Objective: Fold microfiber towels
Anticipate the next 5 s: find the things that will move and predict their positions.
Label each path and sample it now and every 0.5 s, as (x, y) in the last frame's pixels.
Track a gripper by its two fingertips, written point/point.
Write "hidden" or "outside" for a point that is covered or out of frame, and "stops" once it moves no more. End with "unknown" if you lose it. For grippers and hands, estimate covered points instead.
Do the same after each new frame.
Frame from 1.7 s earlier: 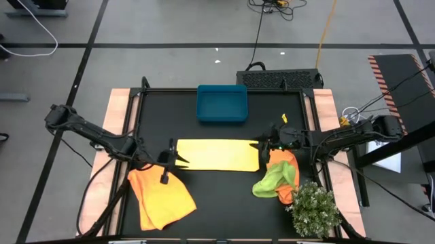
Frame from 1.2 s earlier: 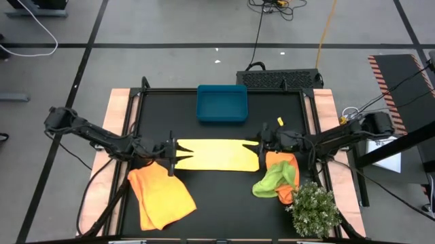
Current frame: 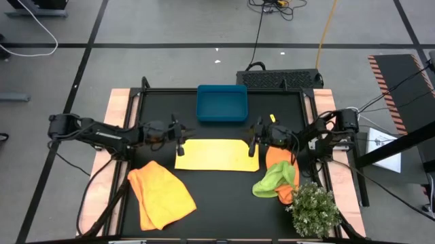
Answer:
left gripper: (194, 135)/(196, 129) (191, 139)/(192, 134) (188, 143)/(188, 138) (188, 141)/(187, 137) (188, 143)/(187, 138) (188, 141)/(186, 136) (190, 142)/(189, 136) (195, 147)/(194, 138) (202, 152)/(203, 143) (210, 149)/(211, 140) (222, 147)/(223, 139)
right gripper: (241, 140)/(243, 136) (238, 140)/(241, 137) (236, 141)/(239, 137) (237, 140)/(239, 137) (237, 143)/(240, 138) (239, 145)/(239, 139) (252, 146)/(247, 135) (250, 143)/(250, 139) (253, 144)/(254, 141) (248, 139)/(248, 138) (241, 140)/(242, 139)

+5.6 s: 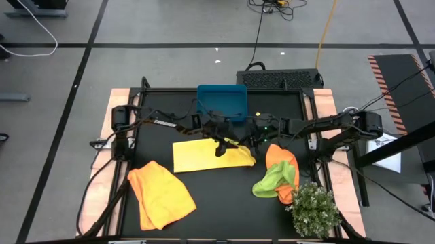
right gripper: (238, 144)/(239, 143) (238, 144)/(239, 143) (239, 144)/(239, 143) (239, 143)/(240, 142) (239, 142)/(240, 141) (239, 143)/(240, 141) (239, 143)/(240, 142) (239, 143)/(240, 141) (240, 145)/(241, 139) (244, 151)/(246, 140) (245, 154)/(248, 141)

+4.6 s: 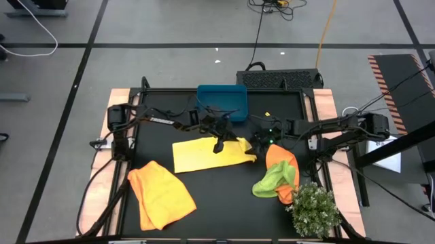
yellow microfiber towel: (213, 153) (212, 152) (212, 152) (213, 150) (215, 147) (219, 141) (222, 136) (224, 145) (225, 159) (217, 157) (211, 147)
left gripper: (239, 141)/(239, 140) (237, 139)/(238, 138) (237, 137)/(238, 136) (238, 135)/(239, 133) (238, 130)/(239, 129) (235, 126)/(236, 124) (232, 121)/(232, 120) (226, 133)/(226, 132) (219, 150)/(220, 148) (217, 136)/(217, 134) (206, 120)/(207, 119)
right gripper: (245, 152)/(247, 141) (246, 154)/(249, 141) (247, 154)/(250, 143) (248, 151)/(250, 146) (250, 146)/(251, 144) (253, 137)/(253, 136) (256, 129)/(256, 128) (256, 139)/(256, 138) (255, 155)/(256, 153) (248, 142)/(249, 141) (234, 127)/(235, 126)

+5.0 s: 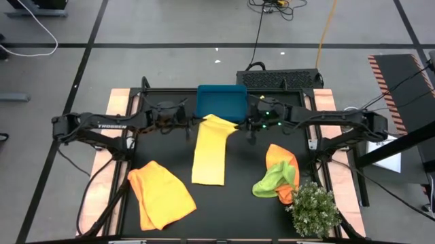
yellow microfiber towel: (211, 147) (210, 149) (209, 150) (208, 153) (208, 155) stops
left gripper: (206, 120)/(207, 119) (200, 127)/(201, 126) (195, 134)/(195, 133) (194, 148)/(194, 147) (194, 156)/(194, 154) (194, 159)/(195, 153) (198, 160)/(199, 150) (201, 160)/(202, 148) (203, 160)/(204, 150) (204, 157)/(205, 150) (205, 149)/(205, 144)
right gripper: (234, 127)/(235, 126) (228, 134)/(229, 133) (223, 140)/(224, 139) (222, 155)/(222, 153) (222, 161)/(223, 159) (224, 165)/(225, 161) (224, 165)/(225, 161) (224, 165)/(225, 161) (224, 165)/(225, 161) (224, 164)/(225, 159) (224, 159)/(225, 156)

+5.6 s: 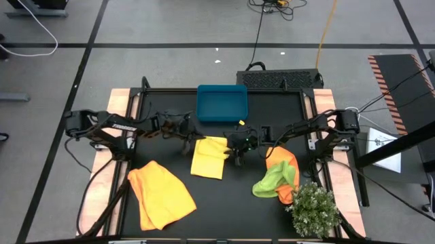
yellow microfiber towel: (209, 157) (210, 151) (210, 146) (210, 148) (209, 155) (208, 157) stops
left gripper: (205, 138)/(206, 137) (203, 126)/(204, 124) (203, 114)/(203, 113) (201, 122)/(201, 121) (198, 143)/(199, 141) (194, 158)/(195, 156) (191, 167)/(193, 162) (188, 167)/(191, 159) (182, 157)/(186, 150) (181, 153)/(187, 143) (182, 149)/(188, 138)
right gripper: (224, 153)/(224, 152) (224, 139)/(225, 138) (225, 128)/(226, 126) (225, 131)/(226, 130) (222, 153)/(223, 151) (219, 167)/(221, 162) (220, 171)/(222, 167) (221, 163)/(220, 156) (223, 150)/(223, 143) (223, 145)/(225, 136) (223, 146)/(225, 136)

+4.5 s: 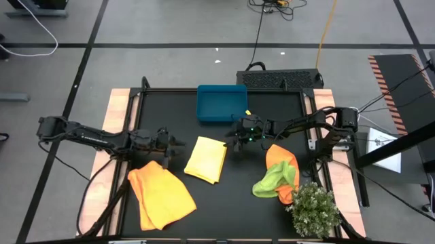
left gripper: (181, 153)/(187, 144) (182, 149)/(188, 138) (182, 149)/(188, 138) (182, 149)/(188, 138) (183, 149)/(188, 138) (183, 149)/(189, 138) (194, 148)/(197, 138) (206, 148)/(206, 138) (209, 150)/(208, 139) (212, 152)/(211, 141) (214, 148)/(213, 143)
right gripper: (223, 145)/(225, 136) (223, 146)/(225, 136) (222, 147)/(224, 137) (220, 147)/(222, 138) (218, 147)/(221, 140) (219, 147)/(221, 141) (220, 146)/(221, 142) stops

